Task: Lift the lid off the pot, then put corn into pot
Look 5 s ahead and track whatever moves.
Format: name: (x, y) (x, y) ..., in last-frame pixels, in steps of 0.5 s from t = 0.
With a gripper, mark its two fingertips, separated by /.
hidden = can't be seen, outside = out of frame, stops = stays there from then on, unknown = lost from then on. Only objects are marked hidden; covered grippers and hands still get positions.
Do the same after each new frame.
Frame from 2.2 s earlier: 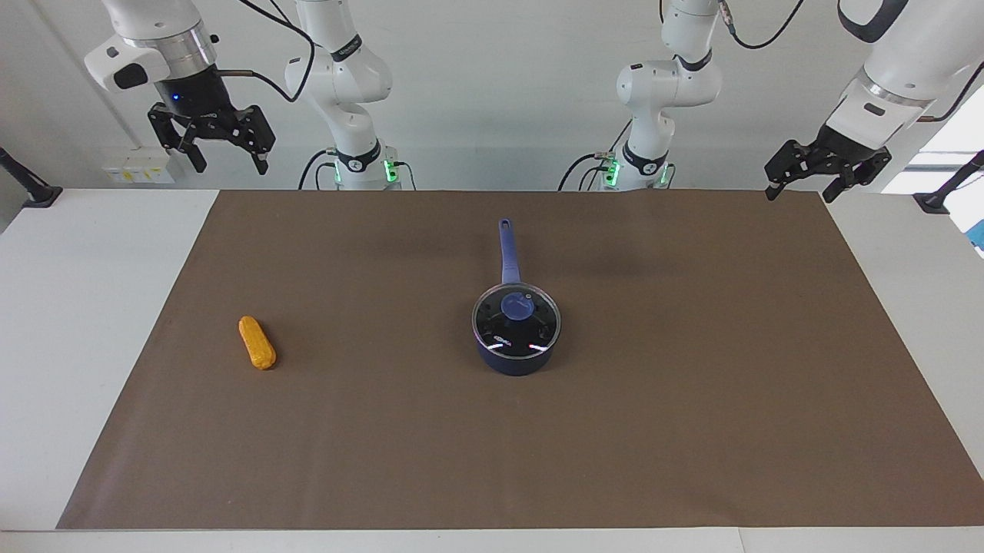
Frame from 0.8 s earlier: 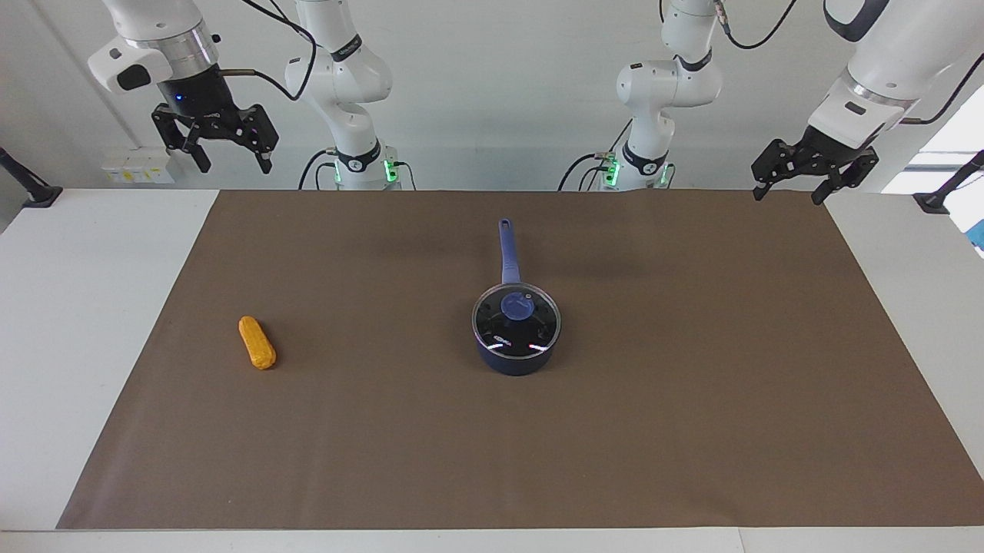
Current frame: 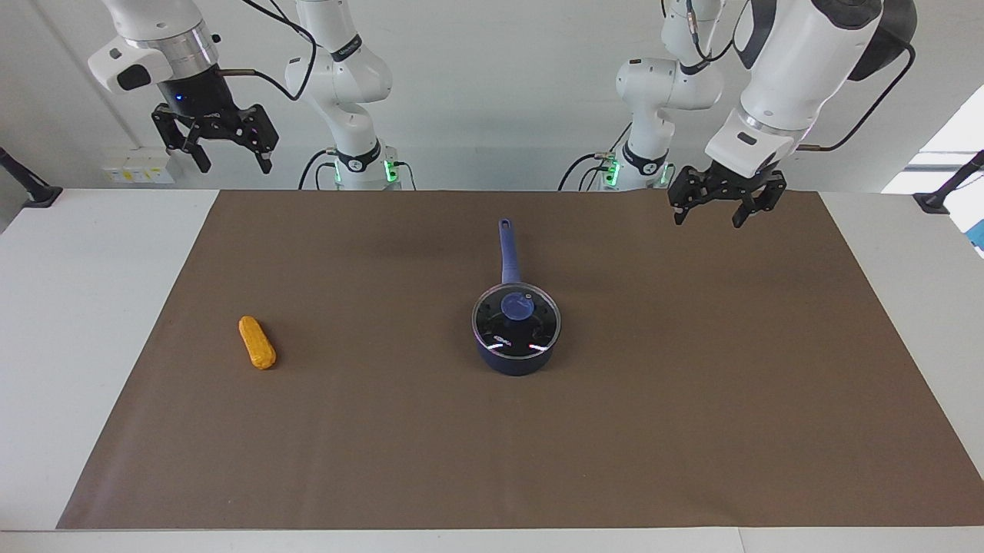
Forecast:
robot's left gripper: (683, 220)/(737, 222) (629, 242)/(681, 243) (583, 267)/(633, 268) (521, 291)/(568, 289) (500, 306)/(546, 303) (496, 314)/(541, 310) stops
robot's right gripper: (208, 168)/(265, 169) (208, 168)/(265, 169) (208, 168)/(265, 169) (208, 168)/(265, 169) (215, 164)/(272, 164) (219, 188)/(275, 188) (229, 264)/(282, 258) (235, 315)/(283, 303) (229, 347)/(273, 330) (245, 348)/(273, 336) (250, 348)/(268, 342)

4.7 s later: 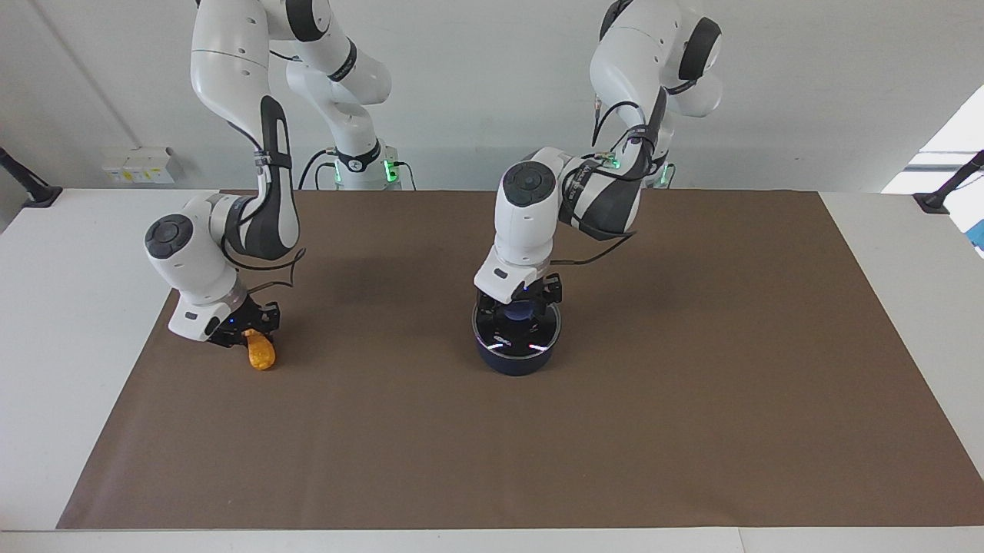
glass lid with blue knob: (517, 318) (517, 318) (518, 317) (527, 314) (550, 313) (592, 315) (652, 322) (700, 320) (729, 315) (743, 315) (746, 318)
yellow corn cob: (257, 344) (256, 347) (254, 346) (264, 335) (293, 314) (350, 296) (428, 292) (491, 311) (515, 327) (512, 334) (509, 335)
robot's left gripper: (496, 317)/(540, 312) (495, 315)/(538, 310) (504, 315)/(532, 311) (508, 312)/(529, 310) (519, 303)/(540, 299) (584, 310)/(605, 305) (645, 326)/(665, 322) (690, 319)/(710, 317) (720, 312)/(739, 312) (734, 312)/(753, 313) (737, 317)/(756, 319)
robot's right gripper: (251, 346)/(268, 340) (251, 347)/(269, 342) (247, 347)/(267, 342) (250, 330)/(270, 326) (265, 301)/(286, 297) (339, 294)/(359, 293) (431, 280)/(451, 282) (485, 306)/(503, 311) (513, 322)/(530, 329) (511, 328)/(527, 335) (507, 329)/(523, 336)

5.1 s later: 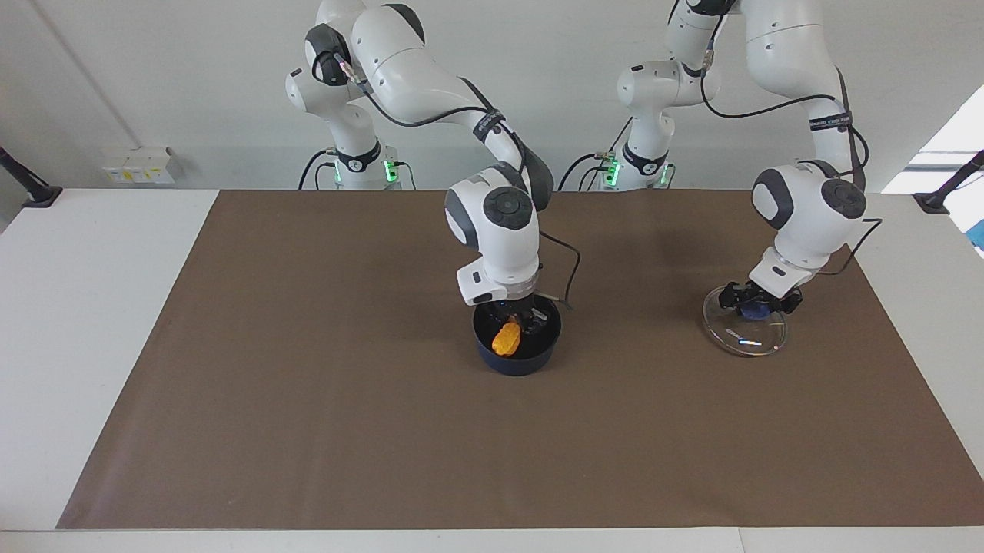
yellow corn cob: (509, 335) (509, 336) (511, 336) (515, 343) (527, 343) stops
robot's left gripper: (737, 317)/(756, 319) (734, 317)/(758, 321) (737, 314)/(781, 321) (736, 313)/(779, 320) (739, 315)/(782, 319) (766, 291)/(813, 290) (746, 271)/(795, 271) (756, 240)/(807, 241) (765, 223)/(818, 225) (766, 221)/(820, 225) (770, 208)/(826, 212)
robot's right gripper: (506, 329)/(522, 336) (506, 332)/(522, 339) (507, 332)/(523, 339) (503, 330)/(529, 341) (500, 320)/(540, 334) (420, 301)/(469, 307) (320, 250)/(374, 254) (280, 181)/(336, 182) (244, 176)/(299, 178) (256, 173)/(313, 173) (239, 176)/(296, 176)

